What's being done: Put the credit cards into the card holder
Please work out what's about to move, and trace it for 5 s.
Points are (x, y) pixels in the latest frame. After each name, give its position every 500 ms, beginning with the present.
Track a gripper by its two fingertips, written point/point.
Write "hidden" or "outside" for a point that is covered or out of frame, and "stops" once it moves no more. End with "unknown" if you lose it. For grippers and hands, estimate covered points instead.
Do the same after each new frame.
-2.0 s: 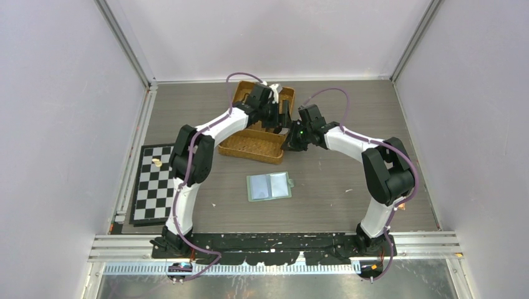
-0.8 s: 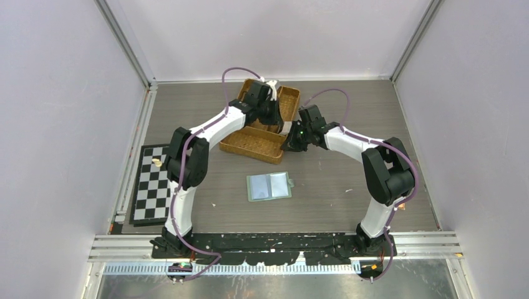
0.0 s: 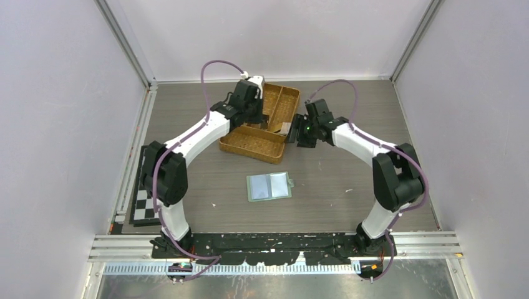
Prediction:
black credit card: (264, 121) (264, 139) (268, 167) (269, 176) (277, 183) (277, 183) (275, 184) (273, 184) stops
robot's left gripper: (261, 117)/(262, 117) (258, 125)/(258, 125) (261, 161)/(261, 161) (261, 165)/(262, 166) (243, 177)/(256, 176) (244, 183)/(257, 180) (244, 185)/(256, 183) stops
robot's right gripper: (286, 141)/(298, 145) (287, 131)/(297, 130) (274, 162)/(280, 159) (271, 175)/(272, 175) (282, 186)/(282, 186) (278, 184)/(278, 184) (277, 185)/(277, 185) (275, 185)/(275, 185) stops

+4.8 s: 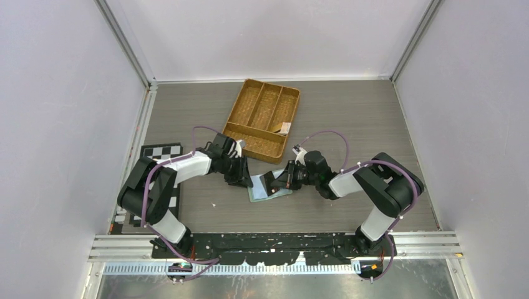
robot's left gripper: (247, 186)/(253, 185) (247, 186)/(253, 185) (247, 185)/(254, 184) (245, 187)/(252, 186) (248, 189)/(251, 188) (249, 189)/(251, 189) (244, 187)/(253, 186) (254, 158)/(266, 157) (278, 127)/(292, 127) (279, 127)/(295, 130) (283, 131)/(299, 133)
robot's right gripper: (272, 184)/(272, 184) (271, 184)/(271, 184) (274, 189)/(279, 189) (275, 189)/(283, 190) (270, 190)/(275, 191) (263, 191)/(268, 191) (264, 184)/(274, 183) (290, 167)/(306, 169) (308, 159)/(323, 164) stops

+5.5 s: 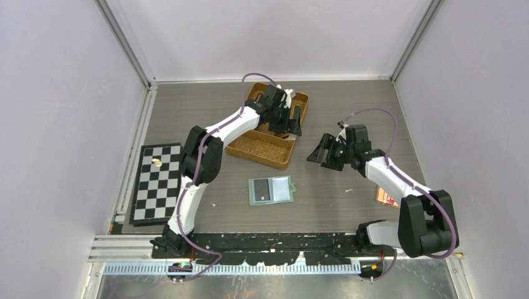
white card: (293, 134) (294, 134) (295, 135) (297, 135) (295, 135) (290, 135) (289, 135) (289, 136) (288, 141) stops
robot's left gripper: (287, 133)/(302, 134) (290, 133)/(302, 134) (293, 134)/(298, 135) (293, 135)/(294, 135) (289, 132)/(289, 132) (279, 128)/(280, 128) (270, 132)/(273, 133) (272, 133)/(272, 133) (272, 133)/(273, 133) (271, 140)/(272, 140) (271, 139)/(272, 139)

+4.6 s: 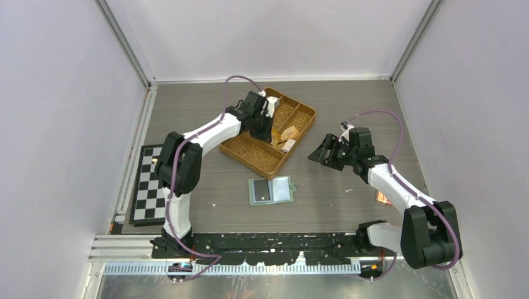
orange credit card: (275, 137) (276, 136) (276, 136) (276, 136) (275, 136) (279, 127) (280, 152) (276, 166) (277, 152) stops
robot's left gripper: (270, 140)/(271, 140) (271, 138)/(273, 139) (268, 138)/(273, 139) (267, 136)/(273, 137) (272, 136)/(273, 136) (274, 122)/(274, 122) (276, 157)/(276, 157) (270, 166)/(273, 169) (276, 156)/(278, 156) (273, 149)/(273, 149) (273, 150)/(274, 150)
robot's right gripper: (310, 157)/(322, 162) (309, 158)/(320, 163) (307, 159)/(318, 164) (306, 160)/(317, 165) (306, 161)/(316, 165) (306, 154)/(316, 158) (289, 156)/(297, 156) (278, 167)/(278, 167) (280, 152)/(280, 152) stops

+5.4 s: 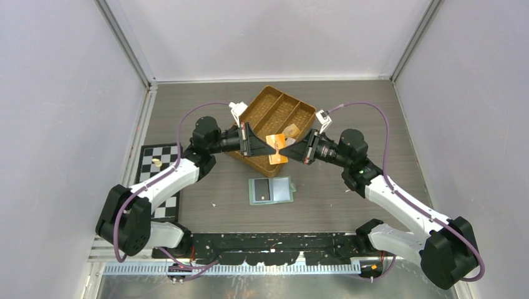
wicker divided tray: (269, 131) (269, 131) (269, 131) (264, 126) (258, 120) stops
orange credit card: (277, 149) (262, 153) (255, 165) (260, 176) (265, 187) stops
white card: (288, 144) (288, 144) hidden hidden (276, 131) stops
tan card: (290, 131) (290, 131) (289, 131) (285, 127) (280, 122) stops
robot's left gripper: (276, 151)/(276, 151) (260, 155)/(261, 155) (253, 166)/(254, 166) (258, 184)/(259, 184) (264, 189)/(264, 189) stops
robot's right gripper: (281, 151)/(281, 151) (291, 153)/(302, 158) (281, 151)/(293, 155) (269, 136)/(280, 138) (282, 145)/(294, 148) (280, 179)/(287, 181) (283, 186)/(290, 188) (284, 191)/(290, 192) stops

